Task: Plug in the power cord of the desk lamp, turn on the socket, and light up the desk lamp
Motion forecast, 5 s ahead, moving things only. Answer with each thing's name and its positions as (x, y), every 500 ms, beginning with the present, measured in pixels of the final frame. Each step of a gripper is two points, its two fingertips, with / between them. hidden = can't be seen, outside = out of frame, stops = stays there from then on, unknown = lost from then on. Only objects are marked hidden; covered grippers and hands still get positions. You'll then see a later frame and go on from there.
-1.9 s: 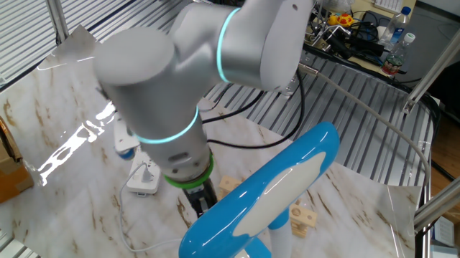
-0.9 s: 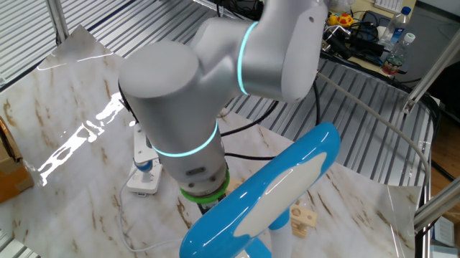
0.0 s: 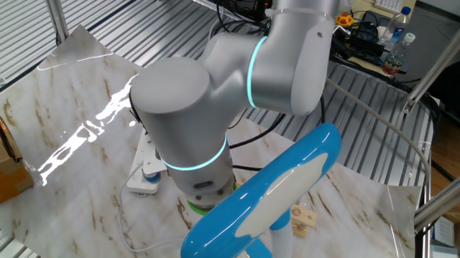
gripper: (232, 243)/(232, 243) (231, 249)/(231, 249) (230, 252)/(230, 252) (230, 254)/(230, 254) (234, 254)/(234, 254) (234, 254)/(234, 254) (238, 253)/(238, 253) (239, 250)/(239, 250) (239, 250)/(239, 250) (239, 248)/(239, 248) (241, 242)/(241, 242)

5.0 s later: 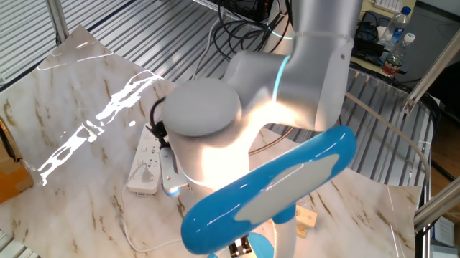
gripper: (241, 242)/(241, 242) (240, 233)/(240, 233) (231, 218)/(231, 218) (221, 198)/(221, 198) (216, 192)/(216, 192) (212, 194)/(212, 194) (212, 194)/(212, 194) (212, 194)/(212, 194) (210, 189)/(210, 189) stops

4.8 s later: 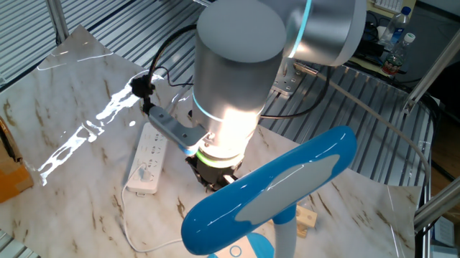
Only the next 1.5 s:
gripper: (209, 190)/(209, 190) (209, 191)/(209, 191) (201, 171)/(201, 171) (190, 151)/(190, 151)

